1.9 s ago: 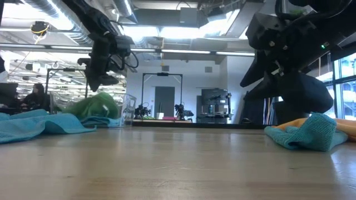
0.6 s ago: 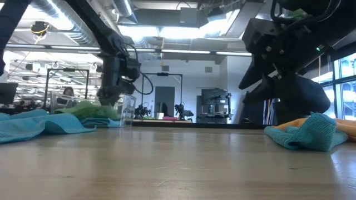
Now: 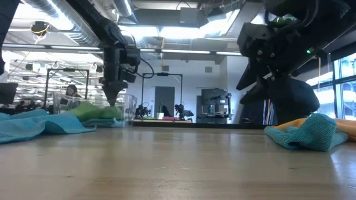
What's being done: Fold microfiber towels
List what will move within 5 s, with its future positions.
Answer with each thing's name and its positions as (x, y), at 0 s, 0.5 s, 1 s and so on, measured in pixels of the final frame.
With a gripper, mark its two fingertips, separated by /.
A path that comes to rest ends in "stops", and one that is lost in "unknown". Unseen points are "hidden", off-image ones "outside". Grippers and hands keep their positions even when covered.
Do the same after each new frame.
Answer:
robot's left gripper: (112, 106)/(113, 106) (115, 112)/(115, 112) (118, 117)/(118, 117) (114, 113)/(114, 114) (95, 101)/(96, 101) (86, 112)/(87, 113) (93, 103)/(93, 104) (100, 70)/(100, 70) (110, 69)/(110, 69) (110, 75)/(110, 75) (72, 122)/(72, 122)
robot's right gripper: (243, 100)/(239, 87) (242, 102)/(238, 89) (242, 103)/(238, 90) (242, 103)/(238, 90) (241, 103)/(238, 90) (239, 104)/(236, 91) (232, 103)/(228, 91) (218, 99)/(216, 87) (170, 79)/(168, 73) (159, 115)/(158, 111) (163, 138)/(162, 133)

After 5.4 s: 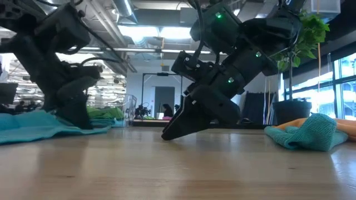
blue microfiber towel: (36, 127) (49, 131) (60, 134) (60, 134) (60, 134) (60, 134) (60, 134) (60, 134) (62, 134) (84, 137) (103, 140)
crumpled teal towel: (308, 134) (308, 134) (308, 134) (308, 134) (308, 134) (308, 134) (308, 134) (308, 134) (308, 134) (316, 134) (313, 135)
robot's left gripper: (86, 138)/(86, 138) (121, 140)/(121, 140) (153, 127)/(153, 127) (127, 87)/(127, 87) (97, 90)/(97, 90) (83, 93)/(83, 93) (87, 86)/(87, 87) (87, 86)/(87, 87) (87, 86)/(87, 87) (93, 87)/(94, 87) (116, 99)/(116, 99)
robot's right gripper: (172, 146)/(171, 140) (193, 160)/(190, 149) (199, 150)/(192, 132) (188, 150)/(184, 135) (175, 141)/(171, 126) (170, 139)/(164, 125) (174, 147)/(165, 134) (174, 148)/(166, 137) (174, 146)/(174, 146) (222, 142)/(222, 142) (273, 156)/(272, 155)

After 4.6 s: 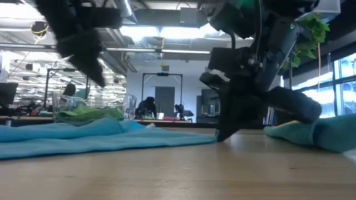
blue microfiber towel: (89, 138) (107, 140) (107, 140) (107, 140) (107, 140) (107, 140) (107, 140) (107, 140) (106, 140) (102, 138) (99, 137)
robot's left gripper: (105, 87)/(105, 87) (109, 103)/(108, 103) (104, 107)/(99, 106) (101, 126)/(94, 123) (92, 128)/(86, 122) (54, 119)/(54, 119) (67, 107)/(66, 107) (100, 117)/(93, 111) (89, 135)/(81, 129) (78, 133)/(74, 131) (18, 102)/(18, 102)
robot's right gripper: (231, 145)/(230, 145) (277, 157)/(276, 156) stops

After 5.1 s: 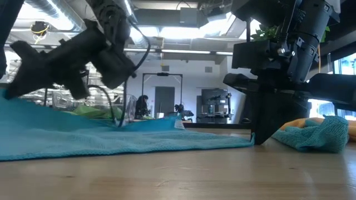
blue microfiber towel: (98, 137) (97, 136) (94, 132) (95, 131) (98, 132) (101, 134) (101, 134) (101, 135) (102, 137) (106, 137) (106, 137)
robot's left gripper: (3, 97)/(2, 97) (21, 108)/(21, 108) (9, 97)/(8, 97) (13, 85)/(13, 85) (30, 79)/(30, 79) (35, 81)/(28, 84) (9, 99)/outside outside outside outside outside
robot's right gripper: (275, 156)/(274, 155) (270, 154)/(269, 153) (268, 153)/(263, 150) (263, 135)/(253, 130) (260, 133)/(250, 128) (191, 105)/(187, 100) (166, 104)/(165, 102) (158, 121)/(159, 119) (173, 134)/(174, 130) (177, 110)/(177, 107) (141, 50)/(134, 51)

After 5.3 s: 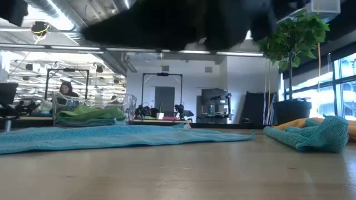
blue microfiber towel: (106, 137) (106, 137) (106, 137) (108, 137) (120, 137) (147, 154) (159, 154) (159, 154) (157, 154) (140, 147) (129, 136)
robot's right gripper: (79, 31)/(81, 35) outside outside outside/(15, 166) outside outside outside outside outside (342, 185)/(332, 187) (222, 133)/(220, 133)

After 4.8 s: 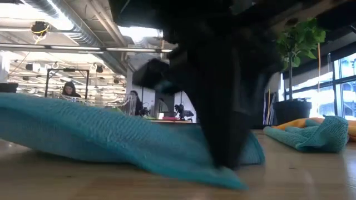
blue microfiber towel: (125, 139) (134, 131) (144, 124) (158, 111) (165, 113) (163, 124) (166, 132) (168, 133) stops
robot's left gripper: outside outside outside (60, 48)/(60, 48) (92, 73)/(92, 73) (93, 93)/(93, 93) (102, 91)/(101, 99) (114, 104)/(113, 112) (113, 119)/(114, 127) (114, 122)/(116, 130) (119, 121)/(121, 128)
robot's right gripper: (241, 157)/(237, 157) (308, 126)/(306, 125) (310, 84)/(306, 82) (260, 53)/(258, 52) (244, 97)/(243, 96) (233, 120)/(232, 119) (228, 124)/(226, 121) (223, 109)/(218, 98) (242, 121)/(234, 116) (237, 126)/(232, 125) (219, 117)/(216, 113)

